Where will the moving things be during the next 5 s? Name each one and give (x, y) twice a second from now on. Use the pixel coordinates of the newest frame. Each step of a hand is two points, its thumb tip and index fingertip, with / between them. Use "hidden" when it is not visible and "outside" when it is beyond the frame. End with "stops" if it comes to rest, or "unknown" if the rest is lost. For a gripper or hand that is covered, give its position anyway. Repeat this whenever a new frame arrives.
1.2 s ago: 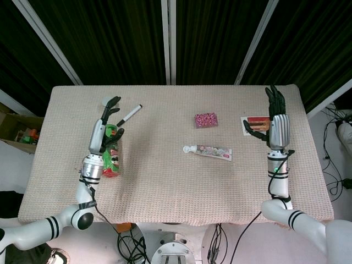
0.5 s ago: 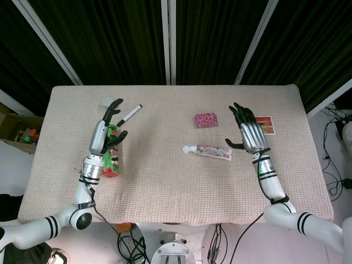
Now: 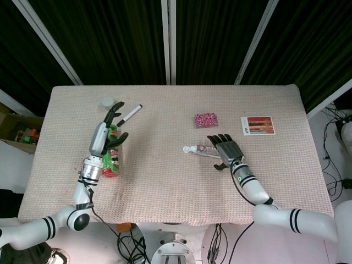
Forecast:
toothpaste tube with flip cap: (208, 152) (208, 152) (208, 152) (208, 152) (208, 152) (209, 152) (208, 151) (206, 150) (204, 149) (203, 142) (198, 135)
left robot hand: (128, 133)/(124, 103) (128, 133)/(124, 103) (126, 134)/(123, 104) (127, 135)/(124, 105) (128, 135)/(125, 106) (128, 135)/(126, 106) (129, 136)/(127, 107) (127, 135)/(125, 107) (126, 135)/(123, 107) (119, 134)/(117, 105) (121, 129)/(123, 103)
right robot hand: (214, 166)/(207, 136) (208, 163)/(202, 136) (208, 158)/(205, 138) (207, 157)/(204, 141) (208, 156)/(206, 141) (208, 156)/(206, 143) (208, 155)/(207, 144) (204, 154)/(204, 143) (202, 152)/(202, 142) (201, 145)/(203, 136) (194, 139)/(200, 130)

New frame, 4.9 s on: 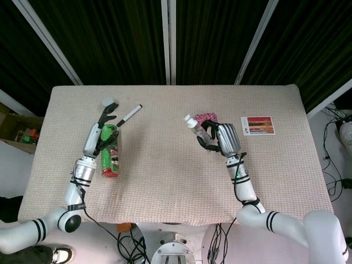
toothpaste tube with flip cap: (202, 133) (184, 142) (181, 142) (180, 140) (179, 141) (178, 141) (177, 141) (177, 141) (183, 144) (196, 160) (194, 158)
left robot hand: (118, 132)/(118, 104) (135, 118)/(142, 95) (158, 115)/(167, 92) (173, 121)/(181, 95) (180, 130)/(188, 100) (185, 135)/(192, 101) (188, 142)/(194, 104) (190, 145)/(195, 106) (153, 116)/(155, 83) (116, 114)/(115, 90) (106, 132)/(99, 103)
right robot hand: (198, 137)/(204, 128) (180, 147)/(183, 137) (176, 146)/(179, 136) (173, 143)/(177, 133) (170, 143)/(173, 132) (170, 143)/(173, 132) (174, 145)/(174, 132) (175, 147)/(175, 133) (181, 148)/(184, 137) (195, 163)/(193, 153) (230, 159)/(232, 130)

